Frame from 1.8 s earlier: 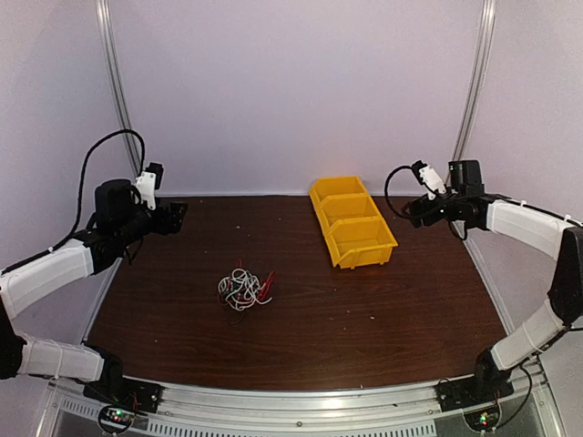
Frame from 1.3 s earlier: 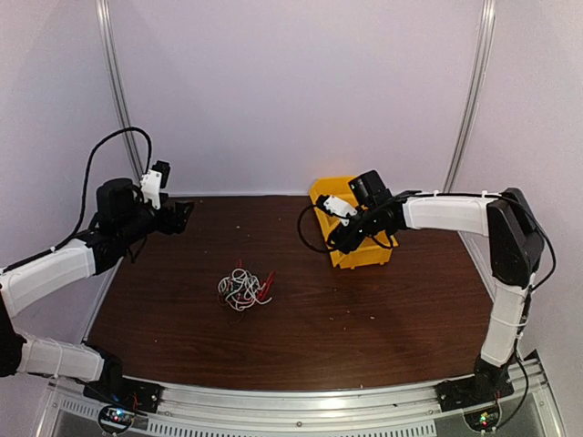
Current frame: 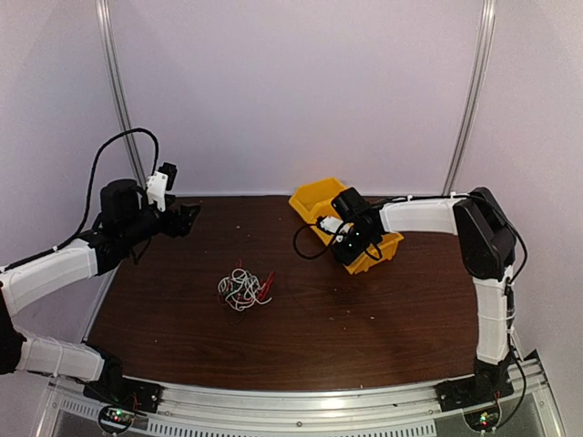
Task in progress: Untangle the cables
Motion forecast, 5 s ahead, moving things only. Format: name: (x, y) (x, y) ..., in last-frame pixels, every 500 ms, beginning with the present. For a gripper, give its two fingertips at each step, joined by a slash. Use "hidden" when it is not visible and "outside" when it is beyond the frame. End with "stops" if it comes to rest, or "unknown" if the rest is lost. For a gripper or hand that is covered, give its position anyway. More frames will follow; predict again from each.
yellow three-compartment bin: (346, 226) (348, 238) (362, 252) (375, 266) stops
tangled bundle of cables: (242, 290) (242, 290) (242, 290) (242, 290) (242, 292) (240, 309) (240, 334) (239, 331) (239, 331) (232, 324) (227, 319)
red cable: (257, 289) (257, 289) (257, 289) (257, 289) (256, 290) (256, 306) (258, 331) (256, 330) (256, 329) (244, 304) (232, 285)
long thin red cable: (251, 286) (251, 286) (251, 286) (251, 286) (251, 288) (252, 304) (253, 328) (251, 327) (252, 327) (246, 318) (240, 309)
robot's left gripper: (177, 199)/(201, 208) (185, 202)/(208, 212) (195, 211)/(218, 223) (208, 217)/(229, 232) (235, 252)/(261, 269) (245, 287)/(263, 296) (233, 286)/(255, 300) (208, 285)/(232, 290) (204, 292)/(228, 295) (204, 290)/(222, 301) (212, 271)/(230, 286)
robot's right gripper: (338, 260)/(345, 253) (380, 277)/(384, 271) (408, 296)/(409, 288) (418, 284)/(421, 259) (400, 268)/(407, 245) (363, 279)/(367, 263) (318, 310)/(316, 295) (284, 327)/(281, 314) (272, 318)/(272, 317) (247, 274)/(247, 273) (234, 255)/(234, 254)

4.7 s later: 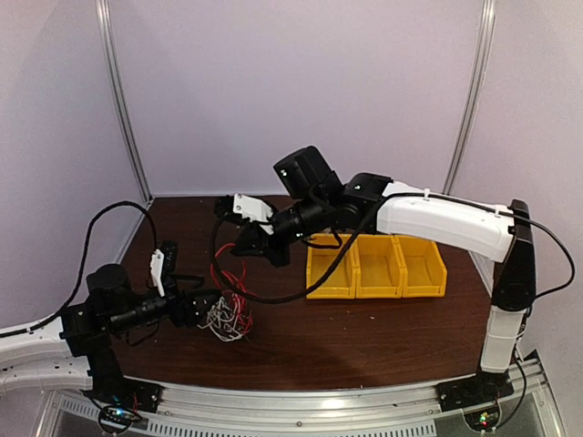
tangled bundle of cables: (226, 318) (228, 320) (236, 314) (250, 317) (254, 319) stops
red cable: (231, 284) (232, 286) (238, 268) (244, 216) (245, 178) (247, 211) (296, 195) (367, 190) (419, 196) (434, 214) (429, 217)
long thin red cable: (239, 310) (240, 307) (254, 303) (260, 305) stops
robot's left gripper: (205, 280)/(221, 293) (218, 266)/(236, 282) (226, 281)/(238, 290) (233, 293)/(243, 300) (226, 293)/(239, 301) (196, 257)/(217, 266) (209, 267)/(231, 278) (251, 227)/(277, 237) (247, 203)/(273, 220) (225, 205)/(252, 223) (223, 203)/(251, 221)
robot's right gripper: (234, 252)/(234, 252) (235, 254)/(235, 254) (235, 227)/(235, 227) (233, 174)/(233, 174) (267, 100)/(267, 100) (262, 154)/(262, 154) (310, 141)/(310, 141) (392, 138)/(392, 137) (443, 151)/(443, 150) (460, 175)/(460, 175) (455, 180)/(455, 180)

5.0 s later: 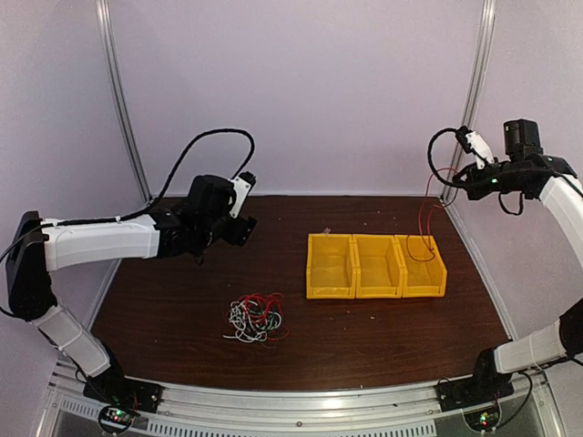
red cable: (428, 217) (443, 199) (432, 223) (426, 244) (420, 264) stops
robot's left gripper: (223, 203)/(251, 221) (223, 203)/(251, 220) (223, 203)/(251, 220) (222, 203)/(250, 220) (222, 203)/(250, 220) (223, 203)/(250, 220) (223, 203)/(250, 220) (223, 203)/(250, 220) (225, 204)/(252, 222) (236, 215)/(263, 232) (226, 264)/(251, 276)
robot's right gripper: (455, 180)/(455, 180) (470, 156)/(470, 156) (463, 183)/(463, 183) (440, 226)/(440, 226) (427, 251)/(427, 251) (426, 262)/(435, 260) (427, 235)/(437, 232) (424, 239)/(424, 239) (426, 267)/(428, 266) (420, 221)/(429, 215) (338, 272)/(341, 262)

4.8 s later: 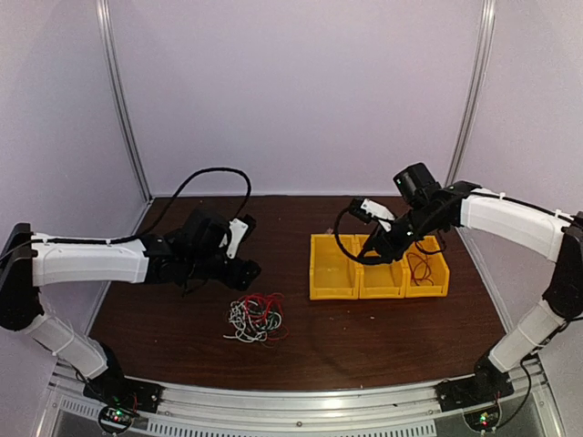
long thin red cable: (261, 306) (261, 306) (261, 306) (259, 305) (255, 293) (252, 282) (248, 266) (252, 217) (266, 184) (274, 187) (279, 196)
robot's left gripper: (235, 257)/(259, 271) (210, 268)/(231, 275) (198, 287)/(222, 292) (198, 294)/(221, 299) (217, 281)/(236, 293) (230, 267)/(250, 284) (253, 285)/(265, 294) (257, 295)/(262, 298) (254, 295)/(260, 299) (231, 271)/(254, 286) (244, 247)/(264, 264)
robot's right gripper: (361, 258)/(365, 249) (284, 290)/(285, 280) (258, 302)/(258, 290) (258, 304)/(258, 302) (245, 276)/(245, 275) (237, 255)/(237, 255) (233, 225)/(233, 225) (258, 103)/(258, 103) (267, 111)/(267, 111) (278, 124)/(278, 124) (279, 133)/(279, 133)

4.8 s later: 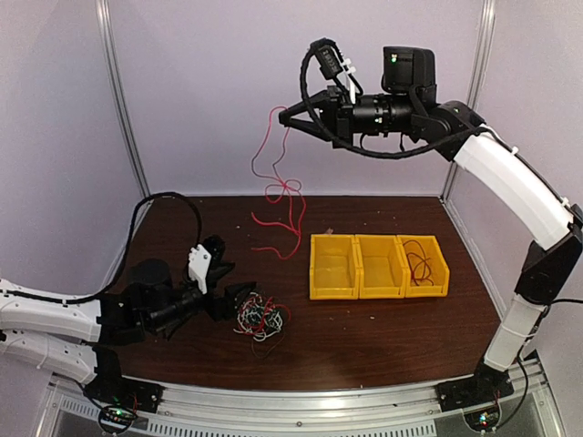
long thin red cable: (278, 189) (280, 205) (283, 221) (285, 236) (266, 205) (269, 205) (261, 194) (254, 183) (310, 195) (390, 224) (419, 250)
robot's left gripper: (235, 265)/(255, 283) (229, 215)/(251, 229) (261, 176)/(282, 192) (270, 191)/(270, 191) (256, 147)/(256, 147) (258, 145)/(258, 145) (234, 134)/(234, 134) (150, 91)/(150, 91) (280, 152)/(280, 152) (382, 181)/(382, 181) (416, 205)/(416, 205)
robot's right gripper: (281, 119)/(281, 119) (282, 151)/(282, 151) (283, 169)/(283, 169) (282, 185)/(283, 181) (294, 254)/(295, 239) (276, 249)/(275, 236) (286, 256)/(286, 256) (326, 271)/(326, 271) (372, 218)/(372, 218) (426, 213)/(426, 213) (430, 244)/(442, 239)

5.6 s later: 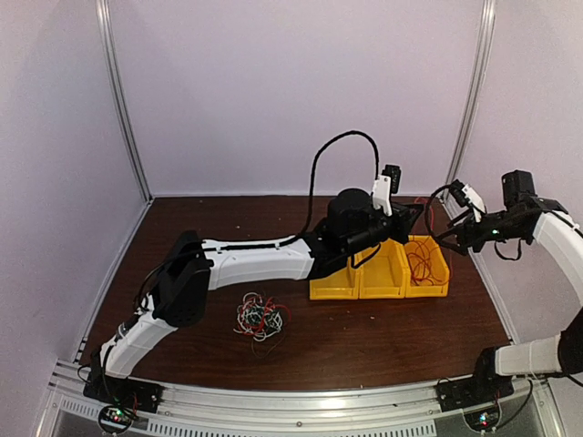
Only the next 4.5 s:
long thin red cable: (428, 251) (428, 254) (430, 250) (434, 257) (428, 254) (425, 254) (427, 260) stops
robot's left gripper: (422, 209)/(422, 209) (424, 209)/(424, 209) (414, 207)/(425, 210) (364, 216)/(382, 221) (342, 227)/(362, 233) (328, 214)/(349, 221) (326, 217)/(347, 224) (328, 221)/(348, 228) stops
robot's right gripper: (436, 240)/(448, 227) (411, 243)/(420, 226) (414, 224)/(414, 224) (422, 238)/(422, 238) (422, 242)/(422, 242) (405, 229)/(405, 229) (406, 248)/(406, 248) (419, 249)/(419, 249) (415, 265)/(423, 263) (435, 238)/(451, 233)

